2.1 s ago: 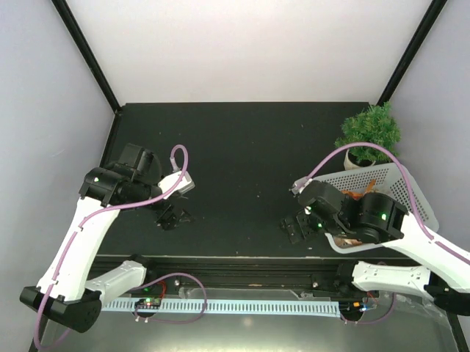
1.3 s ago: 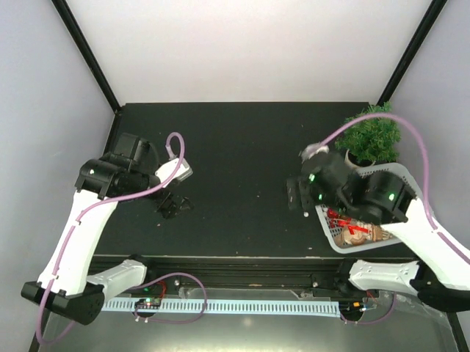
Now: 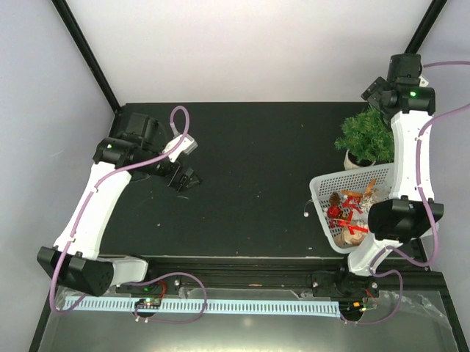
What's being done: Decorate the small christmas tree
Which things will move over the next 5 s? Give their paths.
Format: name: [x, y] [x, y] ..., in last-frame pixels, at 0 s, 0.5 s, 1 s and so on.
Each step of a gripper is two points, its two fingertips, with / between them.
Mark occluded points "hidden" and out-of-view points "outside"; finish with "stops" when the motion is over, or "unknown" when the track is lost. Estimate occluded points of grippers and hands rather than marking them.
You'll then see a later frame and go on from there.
small potted christmas tree: [368, 137] [368, 137] [370, 141] [364, 135] [320, 125] [276, 130] [249, 144] [241, 149] [237, 152] [234, 151] [231, 149]
robot's left gripper: [184, 165]/[201, 181] [182, 171]/[199, 188] [180, 171]/[198, 187] [180, 170]/[198, 186] [173, 162]/[194, 178] [161, 155]/[185, 168] [159, 156]/[183, 167] [160, 158]/[184, 168] stops
robot's right gripper: [375, 95]/[399, 116] [374, 101]/[394, 120] [380, 116]/[386, 122] [382, 112]/[382, 113] [335, 95]/[336, 95] [276, 105]/[276, 105] [249, 117]/[250, 117] [240, 124]/[241, 124] [235, 129]/[237, 129] [226, 131]/[238, 131] [229, 132]/[250, 133]

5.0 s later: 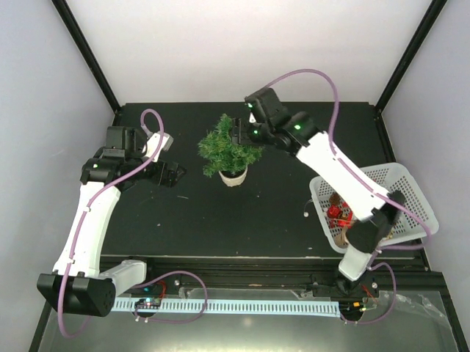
white bulb string lights: [344, 210] [344, 210] [344, 210] [344, 210] [344, 210] [344, 210] [344, 210] [344, 210] [339, 209] [326, 201] [308, 195]
robot's left gripper: [162, 161]/[185, 171] [165, 158]/[187, 171] [187, 164]/[203, 184] [221, 171]/[229, 194] [278, 181]/[280, 194] [304, 190]/[306, 204] [307, 197]/[309, 210] [309, 198]/[311, 210] [310, 204]/[310, 205] [301, 187]/[301, 187] [275, 154]/[275, 154]
robot's right gripper: [230, 132]/[251, 133] [276, 147]/[299, 148] [312, 202]/[334, 208] [314, 199]/[331, 209] [332, 185]/[347, 199] [340, 189]/[354, 204] [340, 189]/[354, 205] [339, 190]/[354, 206] [340, 193]/[355, 208] [340, 188]/[357, 203] [328, 178]/[346, 193]

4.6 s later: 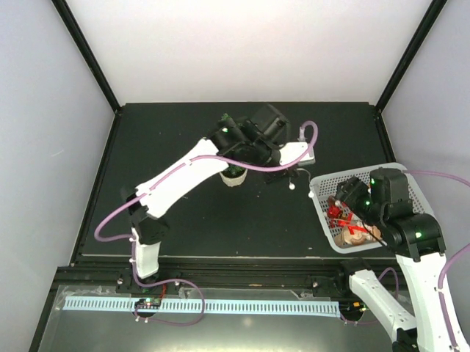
white bulb string lights: [320, 196] [303, 194] [288, 189] [285, 186] [281, 185] [281, 186] [298, 202] [310, 213] [311, 212] [311, 211] [307, 209]
robot's left gripper: [297, 175]/[297, 175] [263, 151]/[263, 151] [244, 147]/[244, 147] [240, 146]/[240, 146] [227, 145]/[227, 145] [205, 173]/[205, 173] [230, 198]/[231, 212] [264, 161]/[266, 194] [294, 174]/[296, 193] [307, 174]/[308, 190] [311, 184]/[312, 191]
robot's right gripper: [339, 184]/[357, 200] [321, 181]/[339, 195] [304, 190]/[316, 207] [298, 183]/[306, 204] [294, 180]/[299, 192] [305, 164]/[305, 164] [316, 166]/[316, 166] [317, 169]/[317, 169] [310, 164]/[310, 164] [305, 176]/[305, 176] [303, 173]/[303, 173]

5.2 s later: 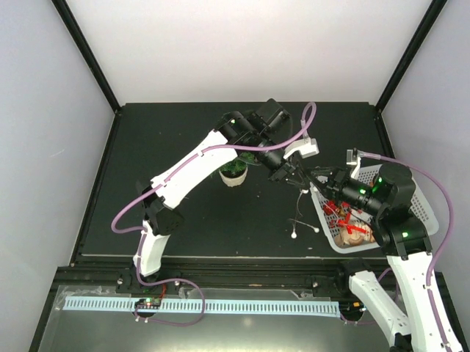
white bulb string lights: [306, 208] [304, 204] [291, 193] [265, 180] [236, 164] [223, 157] [216, 152] [207, 151] [199, 151] [193, 147] [191, 146]
robot's left gripper: [309, 188]/[309, 188] [305, 187]/[305, 187] [280, 171]/[280, 171] [230, 141]/[230, 141] [179, 118]/[179, 118] [162, 101]/[162, 101] [143, 92]/[143, 92] [122, 85]/[122, 85] [118, 85]/[118, 85] [115, 86]/[115, 86] [110, 88]/[110, 88]
robot's right gripper: [306, 171]/[306, 171] [305, 162]/[307, 175] [303, 165]/[307, 178] [323, 165]/[338, 172] [316, 180]/[336, 186] [305, 192]/[323, 201] [302, 200]/[318, 211] [309, 185]/[331, 189] [301, 195]/[325, 190] [295, 198]/[318, 191] [293, 188]/[314, 181]

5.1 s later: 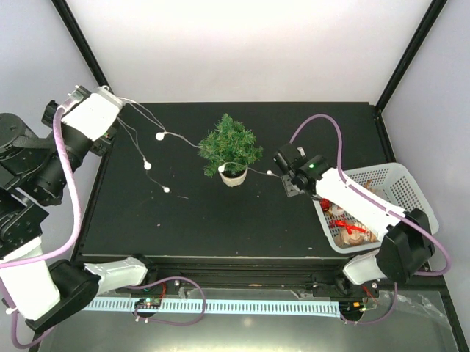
white bulb string lights: [190, 146] [187, 147] [188, 150] [187, 151] [200, 157] [230, 150] [238, 138] [223, 123] [206, 123] [190, 121] [181, 124]
robot's left gripper: [108, 89]/[108, 89] [103, 93]/[103, 93] [96, 98]/[96, 98] [89, 102]/[89, 102] [102, 104]/[102, 104] [100, 90]/[100, 90] [87, 68]/[87, 68] [67, 64]/[67, 64] [72, 79]/[72, 79] [68, 84]/[68, 84] [59, 90]/[59, 90]
robot's right gripper: [293, 185]/[312, 179] [302, 175]/[302, 175] [300, 172]/[312, 170] [300, 167]/[301, 167] [328, 145]/[328, 145] [384, 132]/[384, 132] [396, 102]/[396, 102] [346, 88]/[346, 88] [313, 83]/[313, 83] [299, 84]/[299, 84] [284, 91]/[284, 91]

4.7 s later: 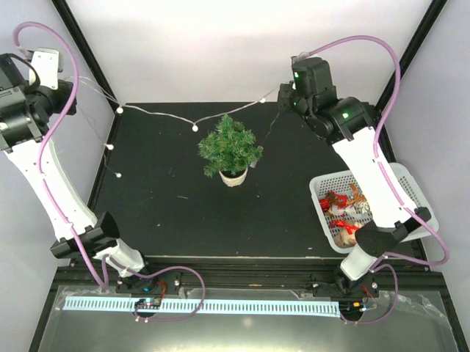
white bulb string lights: [181, 122] [181, 126] [173, 125] [166, 128] [170, 143] [176, 156] [188, 165] [192, 163] [190, 161] [201, 160] [209, 167]
robot's left gripper: [67, 86]/[67, 86] [55, 92]/[55, 92] [51, 97]/[51, 97] [38, 113]/[38, 113] [45, 128]/[45, 128] [55, 135]/[55, 135] [87, 147]/[87, 147] [111, 140]/[111, 140] [116, 128]/[116, 128] [158, 133]/[158, 133] [172, 163]/[172, 163]
robot's right gripper: [290, 88]/[290, 88] [280, 93]/[280, 93] [269, 97]/[269, 97] [257, 102]/[257, 102] [253, 111]/[253, 111] [258, 123]/[258, 123] [257, 127]/[267, 126] [273, 116]/[292, 117] [283, 122]/[303, 123] [265, 154]/[284, 149] [256, 180]/[274, 174]

